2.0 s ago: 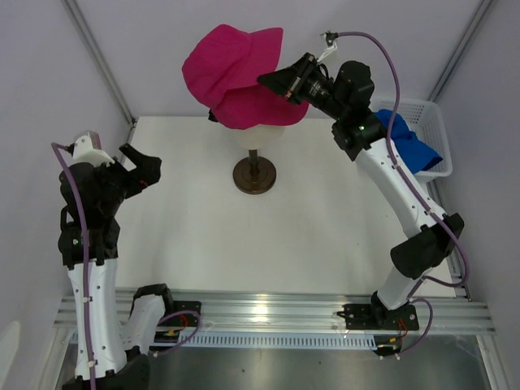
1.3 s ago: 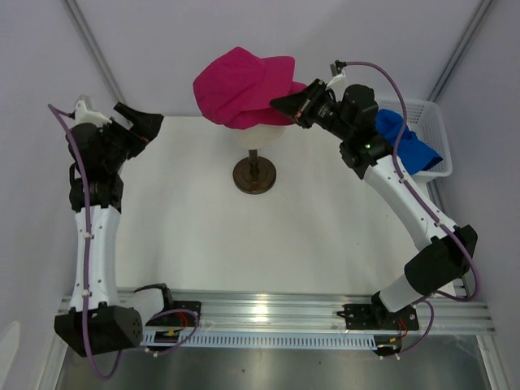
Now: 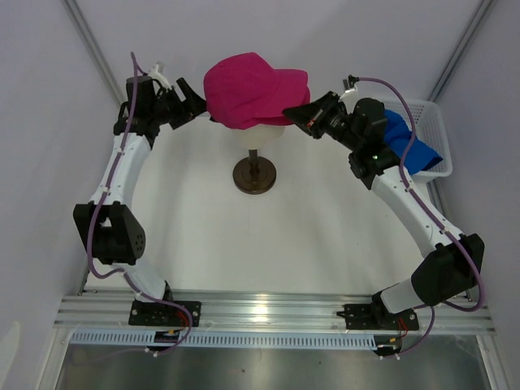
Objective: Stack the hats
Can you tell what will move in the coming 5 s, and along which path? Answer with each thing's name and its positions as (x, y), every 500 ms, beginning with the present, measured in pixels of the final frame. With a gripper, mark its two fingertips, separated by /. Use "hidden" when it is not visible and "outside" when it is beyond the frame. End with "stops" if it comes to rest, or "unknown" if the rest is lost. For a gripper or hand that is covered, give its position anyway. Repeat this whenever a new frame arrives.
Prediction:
robot's left gripper: (196, 116)/(212, 106) (200, 126)/(216, 119) (191, 123)/(206, 114) (185, 103)/(199, 92) (196, 115)/(210, 105) (202, 124)/(216, 115) (204, 126)/(218, 118) (201, 124)/(216, 117) stops
robot's right gripper: (285, 111)/(285, 111) (287, 115)/(287, 115) (289, 113)/(289, 113) (288, 111)/(288, 111) (286, 105)/(286, 105) (290, 105)/(290, 105) (295, 108)/(296, 110) (310, 63)/(314, 71) (306, 73)/(310, 82) (302, 74)/(302, 74) (308, 87)/(308, 87)

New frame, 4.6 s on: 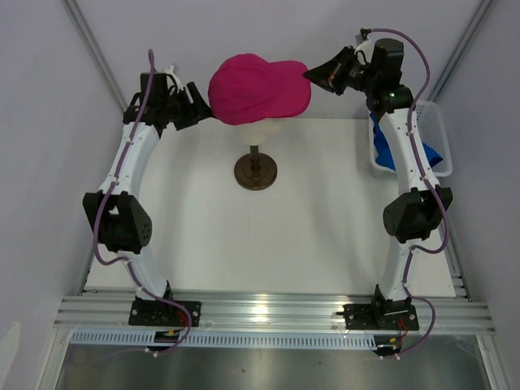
blue cap: (408, 149) (408, 149) (408, 149) (408, 149) (408, 149) (407, 149) (406, 149) (404, 146) (408, 125) (405, 128) (396, 139)
robot's left gripper: (199, 122)/(214, 114) (200, 121)/(215, 114) (186, 99)/(210, 90) (149, 116)/(172, 101) (134, 136)/(161, 123) (147, 150)/(172, 137) (147, 149)/(172, 136) (147, 145)/(171, 133) (135, 138)/(162, 128) (137, 140)/(164, 131) (137, 142)/(164, 133)
robot's right gripper: (305, 77)/(305, 77) (308, 88)/(308, 88) (312, 79)/(317, 85) (376, 76)/(387, 92) (419, 161)/(429, 184) (425, 156)/(435, 176) (419, 153)/(429, 170) (414, 156)/(417, 161) (415, 120)/(415, 120) (411, 121)/(411, 122) (393, 134)/(404, 149)

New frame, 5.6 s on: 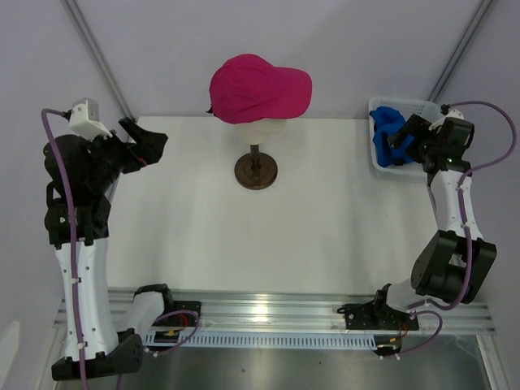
robot's right gripper: (389, 139)/(412, 151) (365, 153)/(390, 161) (372, 156)/(382, 160) (384, 132)/(384, 132) (406, 123)/(406, 123) (397, 134)/(401, 141) (351, 137)/(373, 147) (363, 141)/(383, 146) (368, 136)/(381, 140) (374, 140)/(380, 141) (379, 146)/(385, 147)

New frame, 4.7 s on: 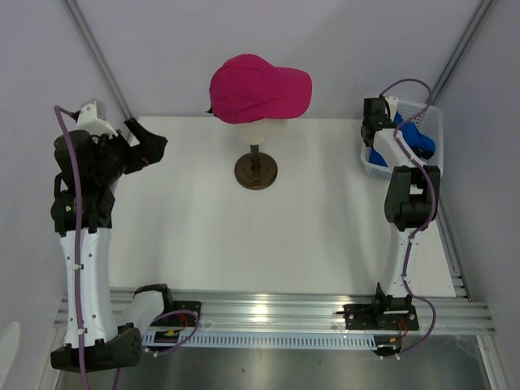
blue cap: (403, 141) (405, 141) (391, 116) (379, 99) (346, 121) (343, 137) (339, 144) (339, 144) (340, 141) (340, 136) (339, 128)
robot's left gripper: (137, 148)/(164, 139) (137, 148)/(164, 138) (137, 148)/(164, 139) (152, 151)/(177, 158) (229, 86)/(248, 100) (287, 93)/(308, 100) (296, 94)/(314, 105) (306, 130)/(322, 149) (330, 146)/(330, 146) (293, 109)/(314, 131) (317, 127)/(330, 154)
robot's right gripper: (377, 142)/(383, 143) (384, 145)/(384, 145) (405, 90)/(405, 90) (388, 94)/(388, 94) (354, 119)/(354, 119) (351, 135)/(351, 135) (346, 145)/(346, 145) (346, 146)/(346, 146) (344, 140)/(344, 140) (347, 127)/(347, 127) (344, 120)/(344, 120)

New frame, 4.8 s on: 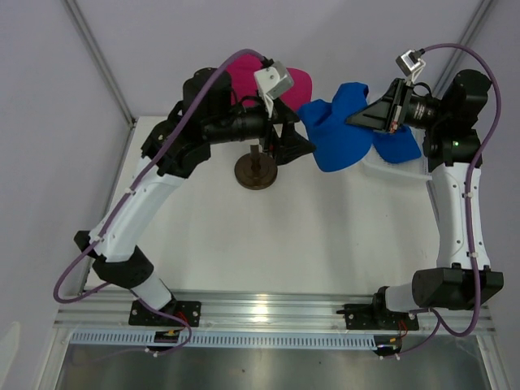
blue cap: (338, 128) (340, 128) (336, 116) (330, 109) (332, 98) (394, 59) (386, 41) (355, 62) (382, 116) (395, 133) (397, 48)
robot's left gripper: (302, 120)/(316, 147) (329, 132)/(333, 140) (329, 118)/(329, 118) (324, 90)/(324, 90) (322, 91)/(323, 91) (233, 71)/(264, 69) (159, 95)/(191, 91) (174, 102)/(208, 99) (174, 105)/(207, 101) (177, 106)/(210, 103) (180, 108)/(213, 105)
robot's right gripper: (346, 119)/(346, 119) (342, 121)/(342, 121) (342, 120)/(341, 122) (340, 121)/(346, 123) (344, 110)/(344, 110) (411, 35)/(411, 35) (378, 72)/(378, 72) (379, 67)/(379, 67) (390, 107)/(390, 107) (399, 114)/(399, 114) (406, 40)/(406, 40)

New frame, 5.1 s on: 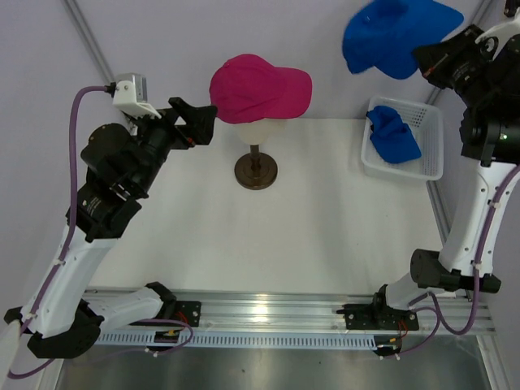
blue cap: (397, 34) (333, 11) (252, 13) (212, 42) (226, 66) (236, 78) (246, 70) (249, 80) (252, 85) stops
robot's left gripper: (180, 108)/(213, 105) (172, 112)/(204, 107) (148, 140)/(178, 130) (123, 154)/(150, 138) (129, 155)/(155, 139) (157, 139)/(172, 119) (170, 120)/(183, 101) (181, 104)/(191, 88) (188, 112)/(201, 98) (194, 102)/(209, 90) (199, 110)/(215, 100)
robot's right gripper: (415, 50)/(415, 50) (379, 30)/(379, 30) (277, 17)/(277, 17) (250, 47)/(250, 47) (260, 67)/(260, 67) (275, 75)/(275, 75) (290, 66)/(290, 66) (294, 82)/(294, 82) (297, 88)/(297, 88) stops

